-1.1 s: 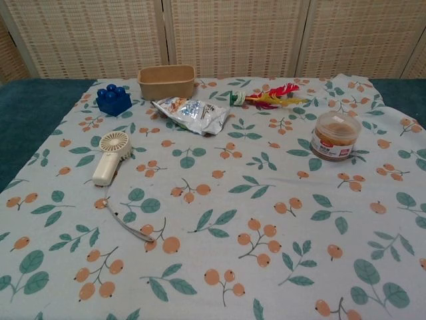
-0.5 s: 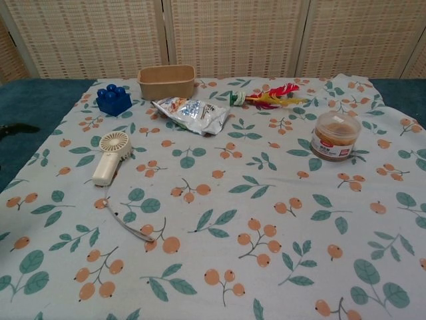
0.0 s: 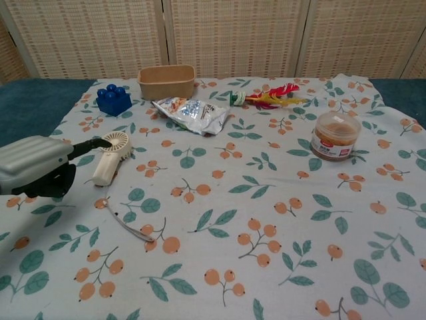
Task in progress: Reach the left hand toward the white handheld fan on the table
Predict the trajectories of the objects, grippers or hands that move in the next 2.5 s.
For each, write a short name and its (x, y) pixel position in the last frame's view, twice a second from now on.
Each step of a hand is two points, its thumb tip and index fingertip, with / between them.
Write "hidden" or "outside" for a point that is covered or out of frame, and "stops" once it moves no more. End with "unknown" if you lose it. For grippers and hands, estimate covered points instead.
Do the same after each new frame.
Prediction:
left robot hand: (73, 167)/(111, 145) (74, 169)/(110, 149) (74, 170)/(109, 151) (73, 171)/(109, 153) (74, 173)/(109, 154) (71, 168)/(106, 152)

